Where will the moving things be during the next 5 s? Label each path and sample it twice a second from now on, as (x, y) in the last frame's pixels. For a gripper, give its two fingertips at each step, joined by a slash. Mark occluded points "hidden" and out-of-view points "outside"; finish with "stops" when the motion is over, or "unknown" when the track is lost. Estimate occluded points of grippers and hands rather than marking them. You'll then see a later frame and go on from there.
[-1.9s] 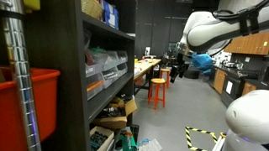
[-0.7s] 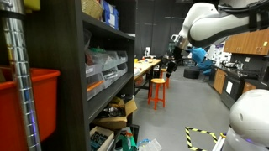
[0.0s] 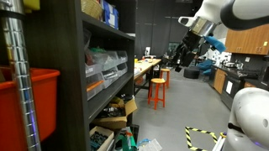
gripper: (172, 63)/(175, 72) (170, 63)/(174, 71) (147, 52)/(153, 58) (120, 31)/(126, 42) (114, 20)/(120, 32) outside outside outside outside outside outside

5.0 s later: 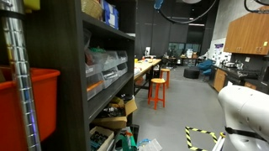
gripper: outside outside (114, 0)/outside (109, 15)/outside (103, 12)/outside (105, 11)/outside (105, 14)/(94, 2) (102, 15)/(92, 6) (101, 13)/(91, 6) (102, 11)/(92, 4) (102, 10)/(91, 3)

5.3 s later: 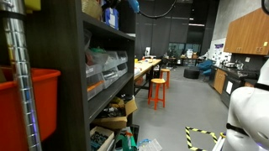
gripper: (100, 10)/(89, 1) (97, 9)/(90, 4) (98, 9)/(90, 3) (98, 9)/(90, 3) (99, 10)/(89, 2) (97, 2)/outside outside (100, 17)/(90, 6) (97, 16)/(87, 5) (97, 16)/(86, 6) (99, 17)/(88, 8)

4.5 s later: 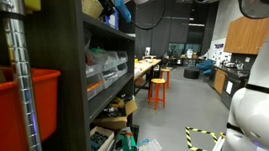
gripper: (97, 15)/(86, 5) (99, 17)/(88, 8) (97, 12)/(90, 6) (97, 13)/(91, 8) (101, 18)/(90, 10) (101, 16)/(89, 9) (100, 15)/(88, 9) (98, 13)/(86, 6) (97, 10)/(85, 4) (93, 8)/(87, 5) (93, 5)/(87, 3)

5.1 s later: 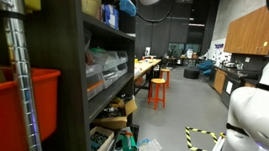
wicker basket: (88, 3) (87, 1) (89, 4) (93, 8) (97, 11) stops
gripper: (93, 4)/(87, 1) outside outside (99, 11)/(93, 9) (100, 14)/(93, 11) (103, 14)/(92, 10) (103, 12)/(92, 7) (103, 11)/(92, 6) (100, 14)/(92, 11) (96, 10)/(94, 9) (95, 7)/(95, 7)

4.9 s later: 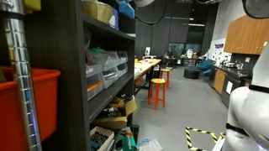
gripper: (95, 7)/(95, 7) (99, 8)/(96, 6) (105, 10)/(96, 5) (106, 12)/(96, 6) (104, 13)/(96, 8) (101, 13)/(97, 11) (105, 14)/(96, 9) (106, 15)/(97, 9) (104, 17)/(97, 13) (103, 15)/(98, 12) (102, 12)/(99, 10)

